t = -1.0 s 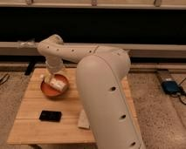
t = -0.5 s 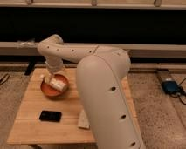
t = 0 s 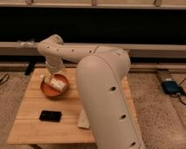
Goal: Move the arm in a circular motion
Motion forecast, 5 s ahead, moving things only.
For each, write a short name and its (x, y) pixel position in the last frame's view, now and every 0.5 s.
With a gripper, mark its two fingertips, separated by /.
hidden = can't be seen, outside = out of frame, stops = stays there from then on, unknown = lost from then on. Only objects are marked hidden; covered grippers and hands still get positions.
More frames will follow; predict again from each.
robot's right gripper: (49, 84)/(64, 73) (49, 84)/(64, 73) (49, 84)/(64, 73) (44, 83)/(59, 71) (26, 90)/(44, 76) (17, 102)/(38, 89) (23, 115)/(48, 107) (34, 124)/(58, 120) (44, 125)/(68, 123) (54, 124)/(78, 123) (67, 122)/(90, 122)

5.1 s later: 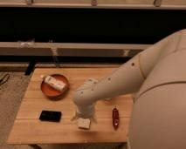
robot's right gripper: (73, 120)/(95, 121) (98, 109)/(118, 111) (111, 93)/(131, 94) (116, 76)/(137, 77) (108, 64)/(128, 62) (97, 55)/(116, 51) (81, 51)/(98, 45) (63, 51)/(78, 43) (49, 60)/(63, 50) (45, 70)/(59, 60) (47, 78)/(61, 67)

